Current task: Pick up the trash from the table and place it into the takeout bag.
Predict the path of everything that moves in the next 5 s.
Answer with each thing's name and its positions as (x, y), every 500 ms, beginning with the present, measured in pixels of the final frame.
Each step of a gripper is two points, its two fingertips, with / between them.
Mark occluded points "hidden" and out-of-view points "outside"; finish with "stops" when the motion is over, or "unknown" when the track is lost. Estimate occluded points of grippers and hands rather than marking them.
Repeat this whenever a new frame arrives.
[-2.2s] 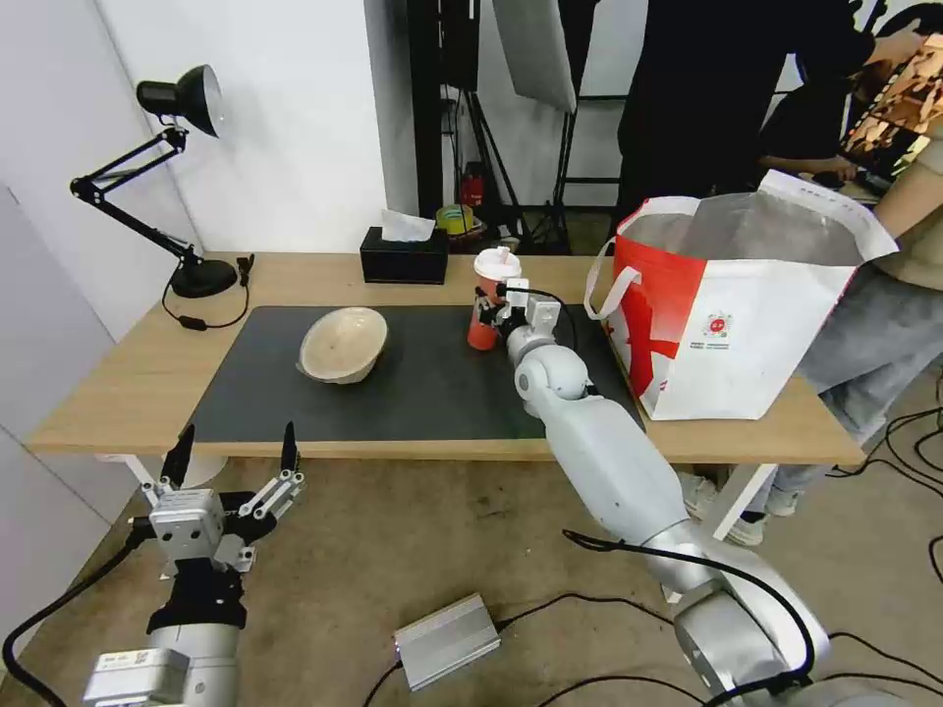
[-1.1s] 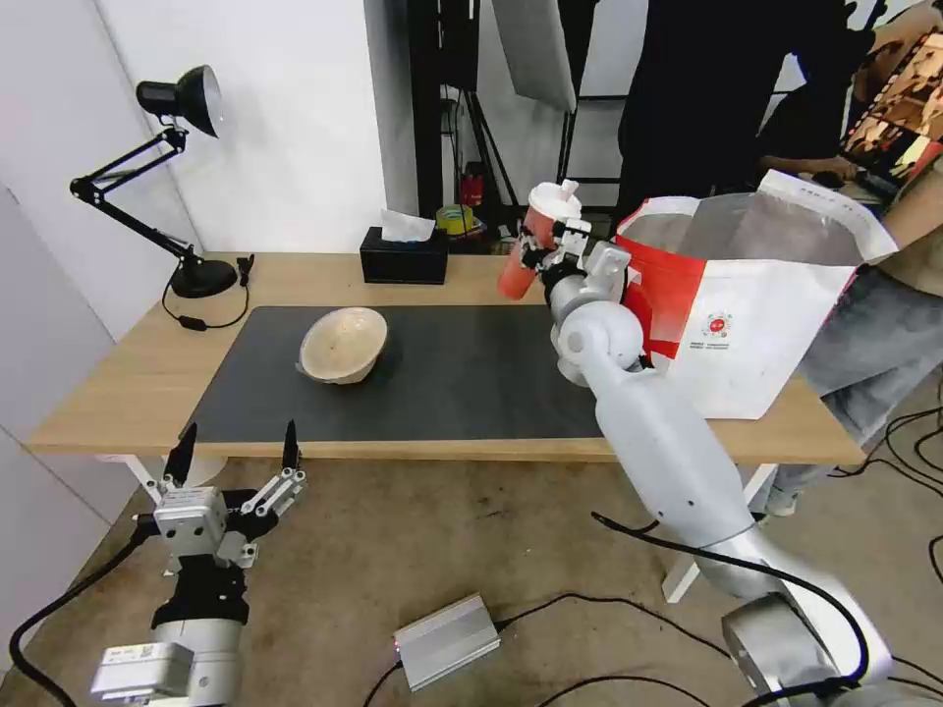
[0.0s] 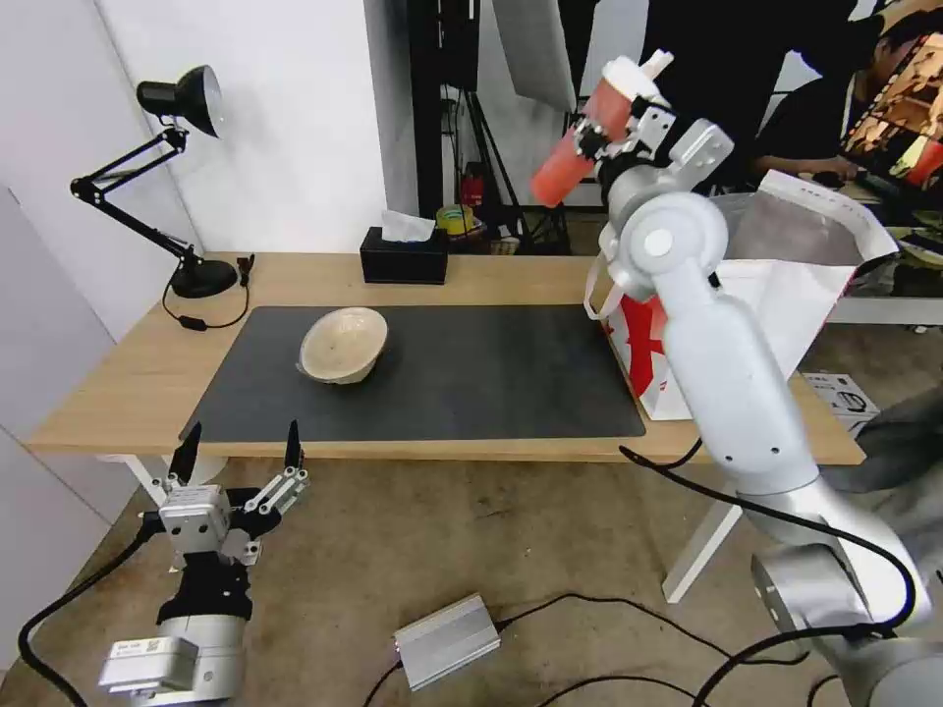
red drink cup with white lid: (594, 131) (648, 95) (699, 86) (727, 120) (738, 170) (729, 198) (711, 216) (693, 233) (679, 247) hidden hidden
robot's right gripper: (598, 126)/(583, 112) (649, 91)/(636, 74) (707, 84)/(694, 66) (730, 120)/(718, 103) (740, 176)/(729, 160) (736, 203)/(725, 188) (733, 212)/(721, 196) (739, 227)/(709, 187) (745, 229)/(707, 179) (748, 226)/(709, 175) (748, 196)/(702, 148)

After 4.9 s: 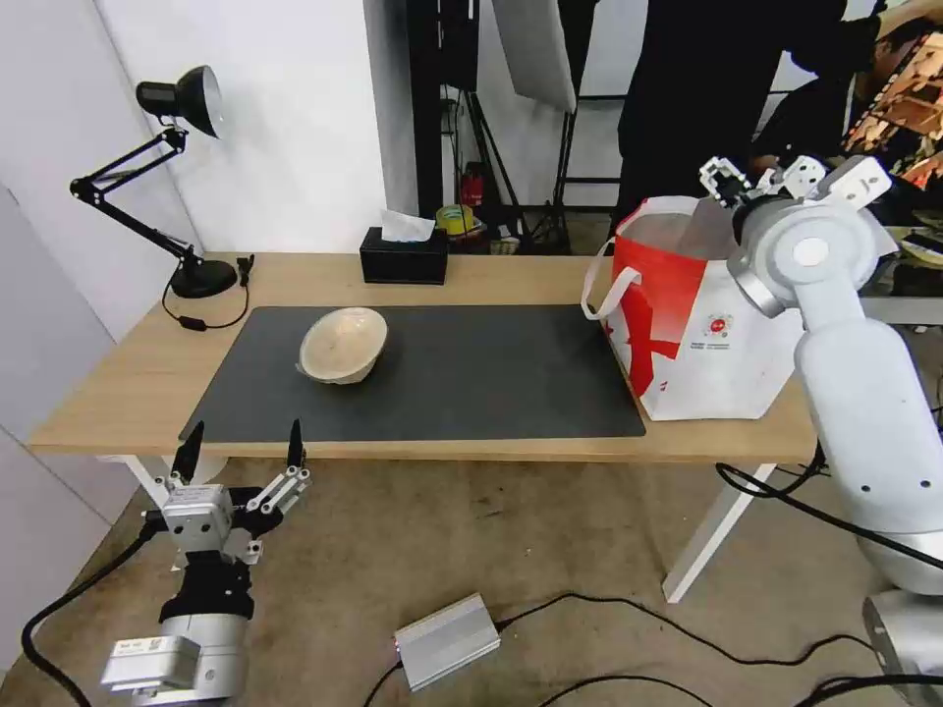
robot's left gripper: (199, 430)/(298, 425) (199, 431)/(298, 426) (199, 431)/(298, 426) (199, 430)/(299, 426) (198, 431)/(299, 426) (201, 433)/(301, 428) (212, 438)/(310, 434) (221, 437)/(317, 435) (228, 433)/(320, 431) (247, 428)/(327, 417) (246, 434)/(314, 407)
robot's right gripper: (748, 211)/(706, 161) (736, 164)/(677, 128) (679, 203)/(608, 194) (638, 305)/(566, 315) (633, 371)/(560, 386) (649, 417)/(571, 432) (699, 412)/(614, 422) (715, 412)/(629, 419) (726, 412)/(639, 418) (736, 413)/(647, 417) (712, 413)/(627, 419)

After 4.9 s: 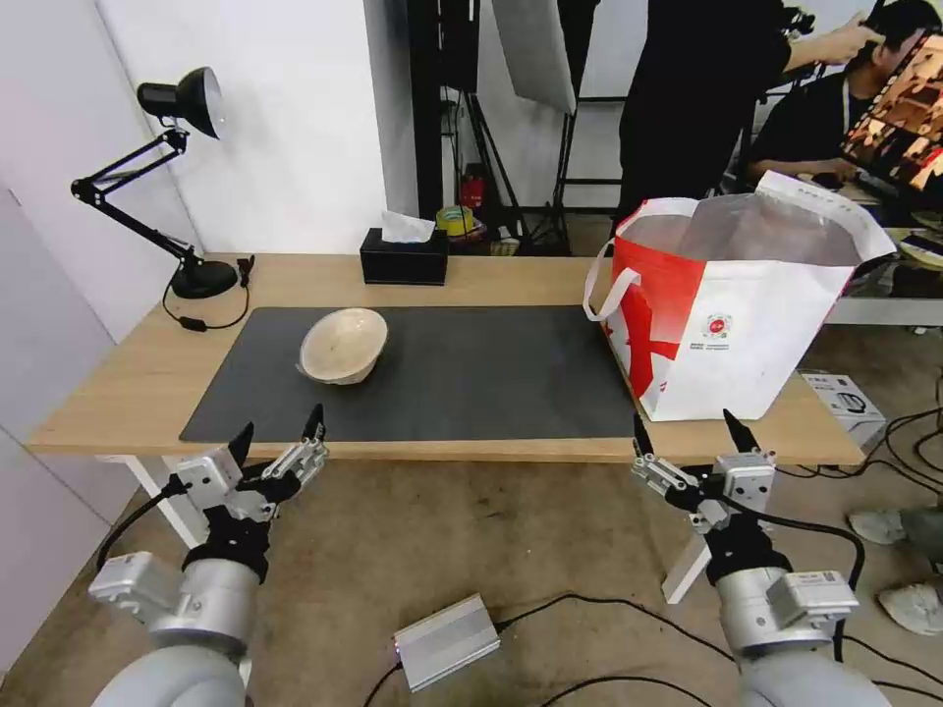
robot's left gripper: (249, 430)/(319, 408) (258, 417)/(319, 390) (272, 388)/(330, 364) (267, 375)/(322, 349) (277, 382)/(330, 358) (292, 374)/(345, 351) (286, 370)/(339, 347) (290, 371)/(341, 348) (298, 376)/(343, 357) (318, 373)/(335, 365) (326, 371)/(326, 371)
robot's right gripper: (723, 413)/(637, 418) (702, 417)/(619, 424) (703, 421)/(620, 427) (702, 423)/(621, 428) (699, 423)/(619, 428) (698, 423)/(618, 428) (697, 425)/(618, 429) stops

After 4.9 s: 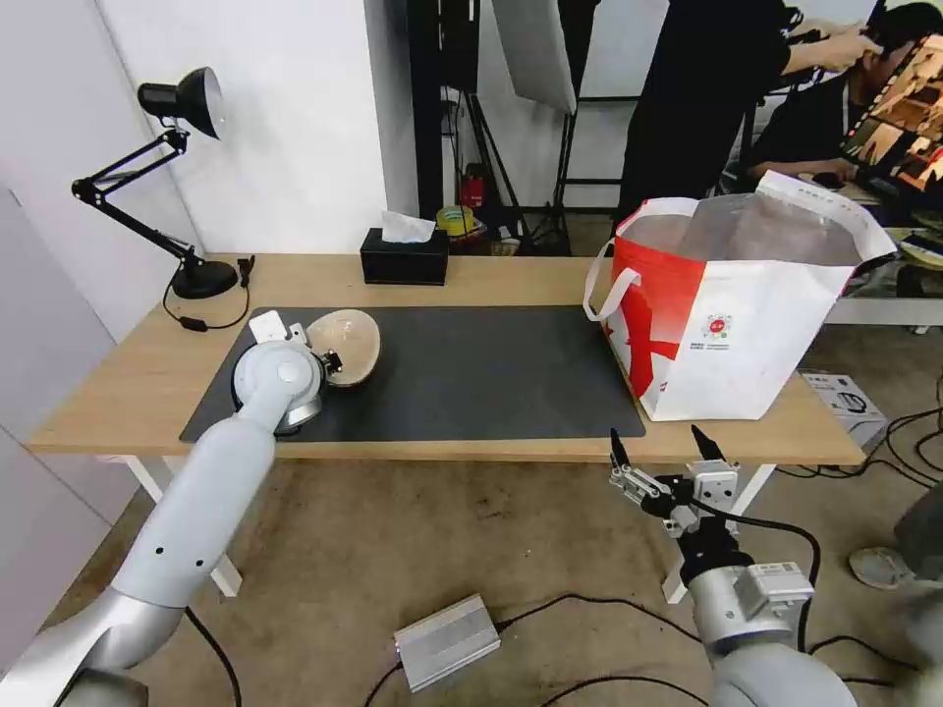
beige paper bowl: (339, 348) (333, 355) (344, 324) (405, 263) (498, 210) (591, 165) (676, 126) (681, 143) (667, 174) (653, 204) (646, 222)
robot's left gripper: (326, 370)/(328, 369) (321, 376)/(321, 376) (325, 346)/(326, 346) (389, 277)/(389, 277) (471, 231)/(471, 231) (562, 175)/(563, 175) (645, 139)/(646, 139) (657, 154)/(657, 154) (634, 188)/(635, 188) (618, 213)/(619, 213) (606, 219)/(613, 220)
robot's right gripper: (693, 429)/(615, 433) (692, 429)/(613, 433) (689, 429)/(610, 433) (685, 431)/(607, 435) (682, 430)/(604, 434) (677, 424)/(599, 428) (673, 420)/(596, 424) (672, 414)/(595, 418) stops

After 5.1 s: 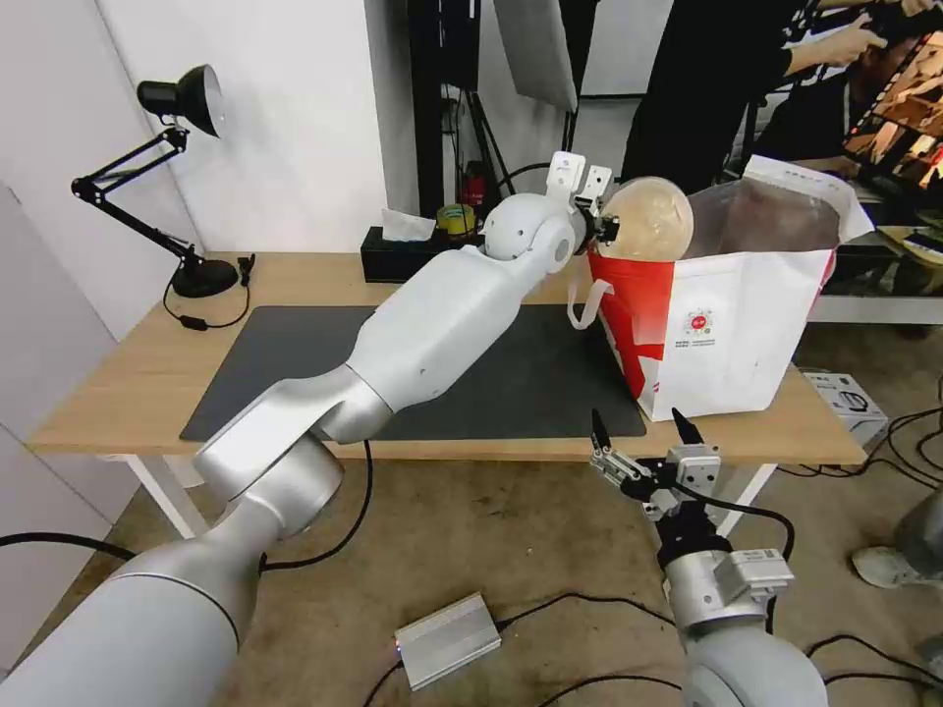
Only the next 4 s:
robot's left gripper: (605, 216)/(619, 219) (594, 200)/(643, 208) (596, 171)/(664, 164) (546, 167)/(614, 152) (441, 218)/(505, 218) (284, 298)/(354, 305) (199, 367)/(282, 370) (155, 419)/(255, 419) (190, 468)/(290, 462)
robot's right gripper: (674, 412)/(596, 414) (671, 414)/(594, 416) (670, 416)/(593, 418) (671, 414)/(594, 417) (672, 414)/(594, 417) (671, 417)/(594, 421) (682, 425)/(602, 428) (690, 427)/(607, 430) (694, 428)/(609, 431)

